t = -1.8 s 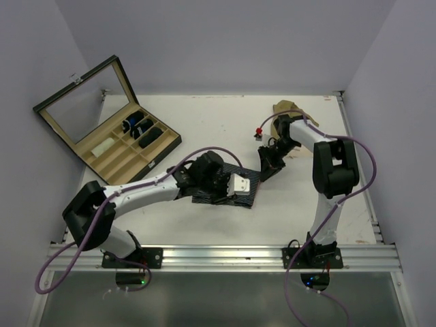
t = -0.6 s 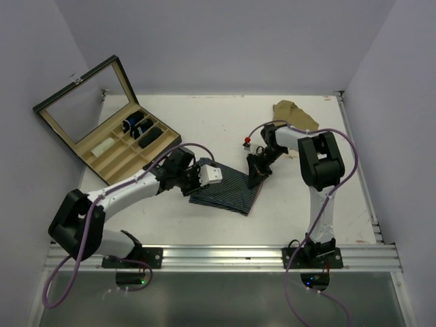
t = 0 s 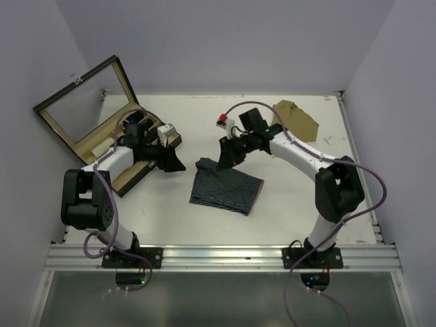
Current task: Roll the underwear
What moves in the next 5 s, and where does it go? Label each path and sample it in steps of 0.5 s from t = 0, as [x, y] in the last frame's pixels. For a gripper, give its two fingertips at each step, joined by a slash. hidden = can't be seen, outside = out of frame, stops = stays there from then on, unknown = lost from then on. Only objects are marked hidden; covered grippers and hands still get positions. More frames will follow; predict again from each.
robot's left gripper: [181, 164]/[186, 168] [189, 166]/[196, 165] [192, 163]/[200, 157] [198, 160]/[208, 153] [198, 163]/[209, 156] stops
robot's right gripper: [218, 169]/[219, 168] [205, 186]/[206, 186] [223, 173]/[224, 170] [205, 201]/[206, 191] [203, 199]/[204, 186] [194, 196]/[195, 187] [194, 199]/[195, 192] [194, 196]/[194, 195] stops

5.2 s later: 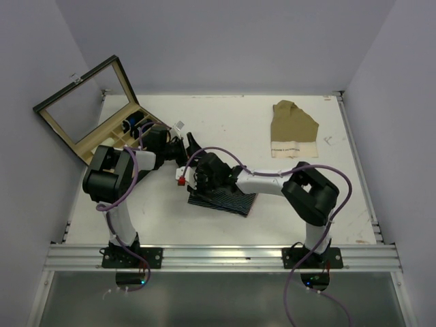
dark striped underwear: [224, 188] [224, 188] [224, 188] [222, 189] [222, 189] [222, 189] [222, 189] [222, 189] [219, 185] [219, 185] [214, 183]
robot's left gripper: [199, 163]/[209, 157] [199, 163]/[209, 157] [199, 163]/[209, 157] [199, 163]/[209, 156] [199, 163]/[209, 156] [196, 150]/[207, 145] [189, 133]/[202, 145] [215, 174]/[221, 179] [211, 157]/[218, 162] [208, 186]/[211, 189] [202, 193]/[205, 194]
robot's right gripper: [194, 197]/[194, 197] [194, 198]/[194, 198] [193, 197]/[193, 197] [192, 200]/[192, 200] [193, 206]/[193, 204] [192, 203]/[193, 195] [236, 177]/[241, 172] [236, 188]/[240, 187] [233, 190]/[239, 189] [233, 194]/[237, 195] [227, 175]/[231, 174]

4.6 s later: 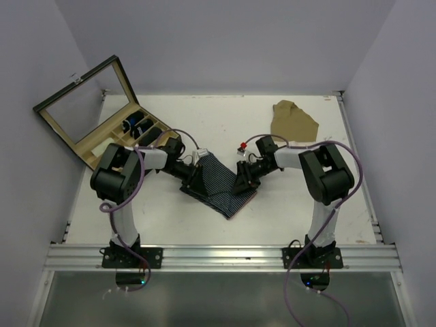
dark striped underwear: [219, 185] [212, 183] [208, 181] [208, 182] [204, 182] [203, 181] [203, 181] [201, 179] [202, 180] [202, 188] [204, 193]
robot's left gripper: [206, 193]/[208, 195] [201, 190]/[205, 192] [199, 181]/[204, 184] [194, 184]/[199, 187] [186, 169]/[189, 184] [175, 186]/[175, 201] [174, 179]/[175, 194] [176, 186]/[175, 201] [181, 198]/[178, 205] [177, 205]/[177, 205] [177, 208]/[177, 208]
robot's right gripper: [232, 193]/[236, 194] [228, 171]/[232, 170] [226, 195]/[229, 194] [232, 197]/[236, 196] [240, 187]/[241, 177] [231, 202]/[229, 191] [229, 205]/[226, 197] [223, 197]/[223, 197] [224, 199]/[224, 199] [226, 207]/[226, 206] [229, 214]/[229, 214]

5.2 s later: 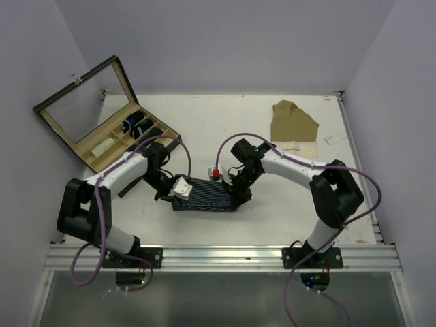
dark striped underwear: [204, 195] [207, 191] [203, 186] [200, 180] [197, 177] [196, 179] [198, 188] [194, 188] stops
robot's left gripper: [180, 204]/[180, 204] [185, 189]/[185, 189] [187, 178]/[187, 178] [185, 176]/[185, 176] [183, 180]/[183, 180] [180, 163]/[180, 175] [178, 155]/[181, 167] [172, 165]/[176, 175] [175, 158]/[179, 171] [171, 149]/[177, 168] [167, 182]/[170, 192]
robot's right gripper: [231, 208]/[231, 208] [234, 203]/[234, 203] [232, 188]/[232, 188] [230, 175]/[230, 175] [223, 163]/[223, 163] [222, 171]/[222, 171] [226, 198]/[226, 199] [215, 191]/[215, 191] [217, 180]/[216, 186] [221, 143]/[229, 137] [215, 171]/[219, 166]

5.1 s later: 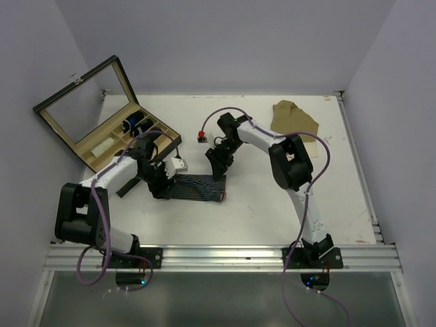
dark striped underwear: [193, 187] [207, 183] [215, 171] [216, 170] [215, 169] [214, 168] stops
robot's left gripper: [167, 189]/[170, 198] [186, 169]/[189, 178] [206, 142]/[212, 159] [177, 126]/[189, 141] [176, 168]/[186, 177] [180, 170]/[189, 180] [187, 178]/[194, 188] [191, 181]/[194, 186] [196, 181]/[196, 181] [206, 185]/[206, 185] [213, 193]/[213, 193]
robot's right gripper: [215, 179]/[218, 175] [225, 202]/[231, 199] [238, 164]/[251, 154] [235, 159]/[240, 157] [220, 194]/[222, 194] [209, 191]/[211, 192] [212, 183]/[214, 184] [212, 190]/[214, 190] [210, 188]/[212, 189] [210, 188]/[212, 189] [215, 186]/[217, 187]

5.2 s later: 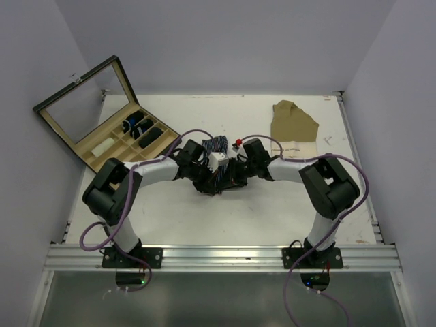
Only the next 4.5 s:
robot's right gripper: [219, 187]/[220, 188] [219, 188]/[220, 189] [218, 188]/[219, 188] [217, 188]/[218, 188] [223, 180]/[227, 181] [223, 143]/[229, 145] [225, 151]/[232, 155] [223, 148]/[231, 151] [222, 144]/[230, 147] [226, 149]/[227, 150]

